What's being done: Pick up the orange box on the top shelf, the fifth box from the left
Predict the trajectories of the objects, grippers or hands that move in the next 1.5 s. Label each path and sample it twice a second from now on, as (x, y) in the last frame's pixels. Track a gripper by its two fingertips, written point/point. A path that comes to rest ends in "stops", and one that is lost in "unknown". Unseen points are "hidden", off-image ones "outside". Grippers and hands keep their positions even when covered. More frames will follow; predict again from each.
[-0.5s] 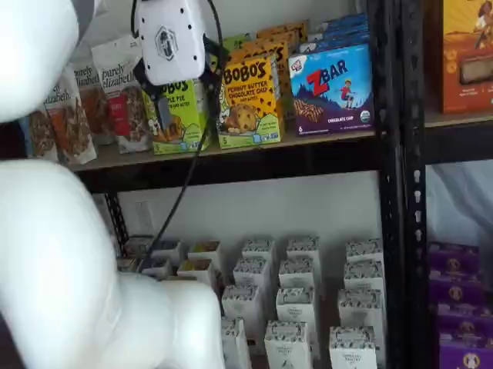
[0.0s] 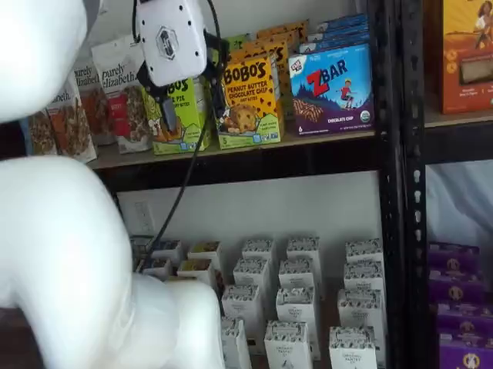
gripper: (176, 124)/(221, 113) (183, 115)/(226, 104) (189, 100)/(231, 90) (200, 91)/(241, 80)

